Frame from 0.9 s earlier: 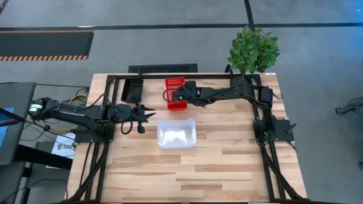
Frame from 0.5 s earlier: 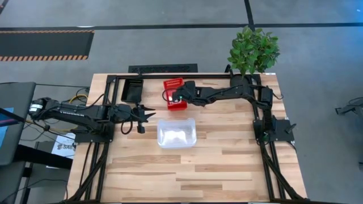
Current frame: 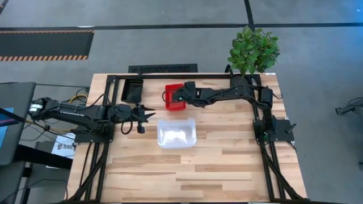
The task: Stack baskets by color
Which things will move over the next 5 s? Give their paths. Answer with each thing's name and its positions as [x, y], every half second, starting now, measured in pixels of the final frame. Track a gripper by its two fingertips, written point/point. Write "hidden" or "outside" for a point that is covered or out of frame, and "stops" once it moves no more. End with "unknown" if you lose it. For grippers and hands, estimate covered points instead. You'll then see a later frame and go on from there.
robot's left gripper: [156, 110]/[156, 113] [155, 111]/[156, 113] [159, 116]/[159, 118] [151, 105]/[151, 108] [139, 99]/[139, 102] [133, 104]/[133, 106] [139, 111]/[140, 113] [142, 117]/[142, 119] [142, 121]/[142, 123] stops
robot's right gripper: [181, 94]/[184, 94] [178, 89]/[186, 88] [175, 104]/[180, 97] [194, 109]/[196, 102] [213, 96]/[214, 94] [222, 100]/[222, 100] [221, 107]/[221, 106] [220, 113]/[220, 113] [225, 117]/[225, 117] stops

